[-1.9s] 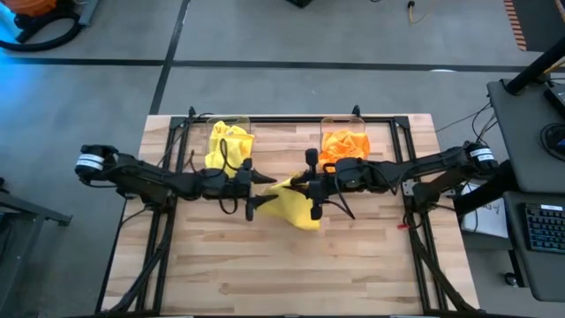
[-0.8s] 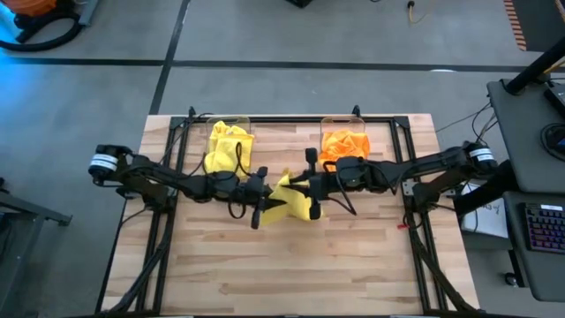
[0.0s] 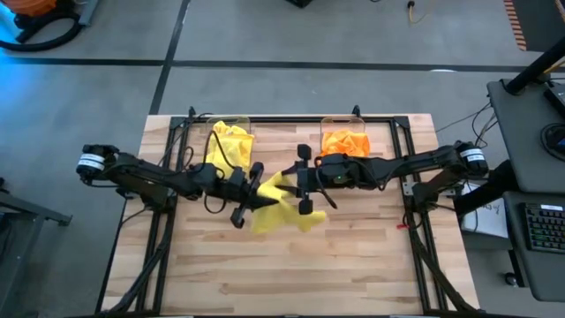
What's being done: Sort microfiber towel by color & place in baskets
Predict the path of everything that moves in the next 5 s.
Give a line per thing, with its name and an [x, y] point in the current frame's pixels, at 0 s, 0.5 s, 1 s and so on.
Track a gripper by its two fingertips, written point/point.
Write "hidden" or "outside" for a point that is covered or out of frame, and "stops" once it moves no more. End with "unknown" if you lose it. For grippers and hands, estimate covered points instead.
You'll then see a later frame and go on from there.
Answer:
yellow microfiber towel: [282, 207] [266, 190] [240, 170] [216, 144] [212, 132] [218, 131] [221, 134] [224, 138] stops
robot's left gripper: [279, 202]/[279, 202] [264, 181]/[264, 181] [235, 150]/[235, 150] [205, 119]/[205, 119] [200, 102]/[200, 102] [221, 106]/[221, 106] [234, 122]/[234, 122] [242, 131]/[242, 131] [238, 137]/[238, 137] [238, 141]/[239, 141] [232, 138]/[239, 144]
robot's right gripper: [276, 184]/[276, 175] [278, 172]/[281, 158] [282, 169]/[285, 156] [282, 169]/[285, 156] [282, 170]/[285, 156] [282, 171]/[285, 157] [282, 173]/[285, 159] [283, 174]/[286, 160] stops

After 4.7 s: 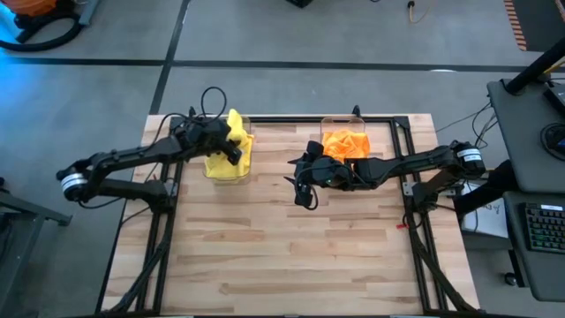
robot's left gripper: [237, 140]/[240, 142] [228, 142]/[236, 148] [224, 137]/[233, 144] [224, 138]/[233, 145] [224, 133]/[234, 141] [222, 133]/[235, 144] [214, 125]/[228, 136] [224, 131]/[225, 132] [227, 134]/[227, 134] [226, 141]/[226, 141] [227, 147]/[227, 147]

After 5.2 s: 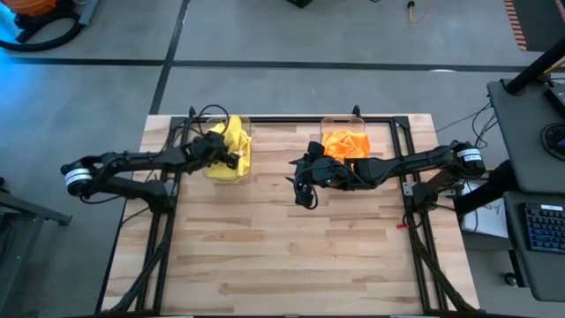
robot's left gripper: [228, 149]/[228, 149] [230, 151]/[230, 151] [231, 152]/[231, 152] [231, 151]/[231, 151] [230, 147]/[230, 147] [227, 140]/[227, 140] [224, 142]/[224, 142] [218, 163]/[218, 163] [214, 183]/[214, 183] [221, 196]/[221, 196] [222, 175]/[222, 175]
robot's right gripper: [286, 176]/[289, 163] [286, 176]/[289, 163] [286, 176]/[289, 163] [286, 176]/[289, 163] [286, 176]/[289, 163] [286, 176]/[289, 163] [295, 175]/[297, 164] [322, 176]/[323, 168] [345, 177]/[346, 171] [358, 189]/[358, 186] [356, 188]/[356, 188]

